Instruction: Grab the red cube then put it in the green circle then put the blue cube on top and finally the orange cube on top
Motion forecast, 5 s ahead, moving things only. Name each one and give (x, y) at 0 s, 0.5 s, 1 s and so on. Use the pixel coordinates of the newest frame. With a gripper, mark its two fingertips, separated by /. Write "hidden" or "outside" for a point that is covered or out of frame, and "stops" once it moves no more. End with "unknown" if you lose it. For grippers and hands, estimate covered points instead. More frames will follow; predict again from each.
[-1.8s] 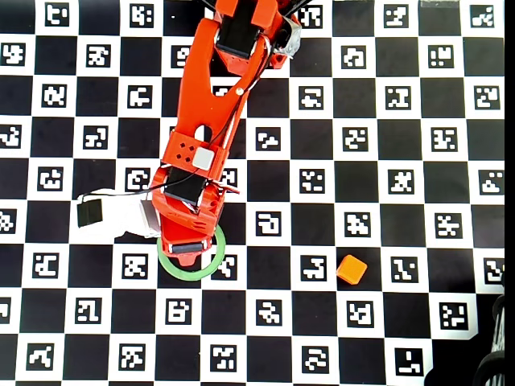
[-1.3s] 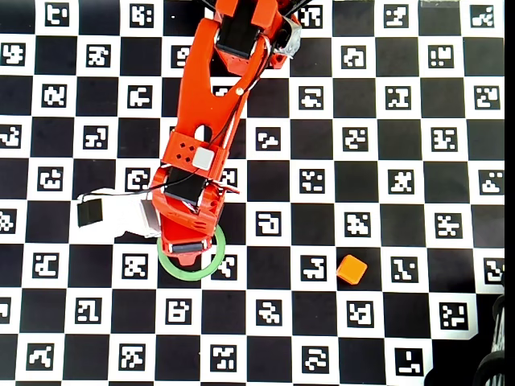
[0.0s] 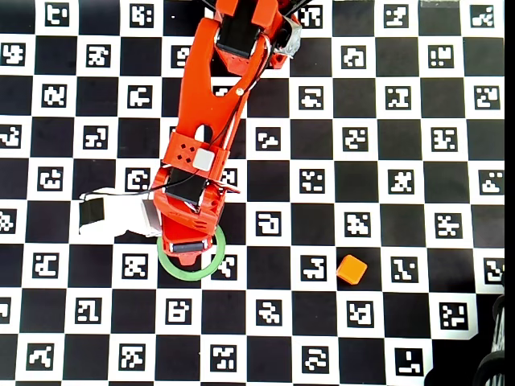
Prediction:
red robot gripper: (188, 253)/(188, 228) (188, 261)/(187, 228) (187, 273)/(187, 227) (186, 278)/(187, 225) (188, 270)/(189, 216) (209, 254)/(211, 202) (264, 251)/(264, 199) (315, 268)/(314, 216) (353, 293)/(355, 242) (358, 298)/(361, 252) (347, 304)/(353, 257)

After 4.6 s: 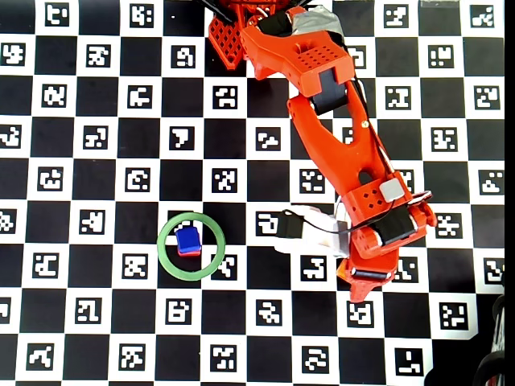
red robot gripper: (356, 302)/(360, 254) (344, 305)/(352, 257) (342, 303)/(352, 256) (343, 302)/(355, 256) (347, 302)/(358, 257) (346, 302)/(359, 257) (343, 300)/(359, 257) (340, 299)/(360, 257) (347, 282)/(361, 257) (350, 276)/(361, 255) (349, 273)/(359, 250)

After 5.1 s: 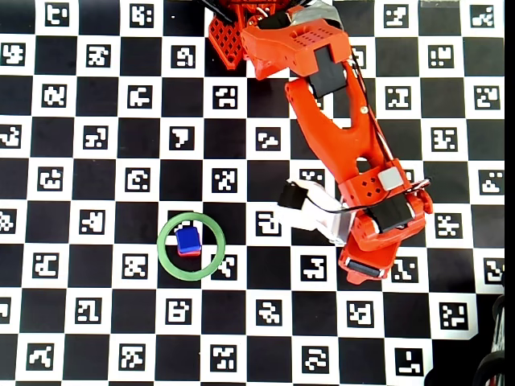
red robot gripper: (348, 272)/(358, 249) (328, 258)/(331, 234) (298, 248)/(299, 223) (248, 244)/(251, 219) (220, 232)/(220, 207) (209, 238)/(207, 213) (203, 246)/(201, 221) (200, 248)/(197, 223) (196, 251)/(194, 226) (197, 250)/(194, 225) (200, 248)/(195, 224)

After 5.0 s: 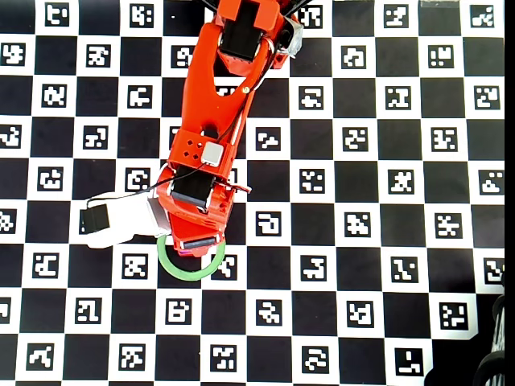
red robot gripper: (200, 248)/(195, 224) (200, 248)/(195, 224) (199, 250)/(193, 226) (197, 250)/(191, 226) (195, 251)/(190, 226) (194, 251)/(188, 226) (194, 251)/(188, 226) (194, 251)/(188, 226) (195, 253)/(188, 226) (198, 264)/(189, 226) (201, 275)/(189, 226)

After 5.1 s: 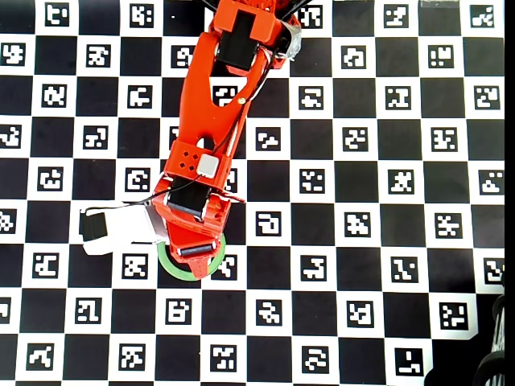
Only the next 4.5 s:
red robot gripper: (201, 277)/(189, 226) (204, 269)/(194, 219) (208, 259)/(202, 208) (220, 234)/(223, 183) (230, 195)/(231, 181) (245, 187)/(243, 182) (250, 173)/(245, 168) (255, 151)/(249, 148) (259, 141)/(253, 140) (262, 138)/(256, 138)

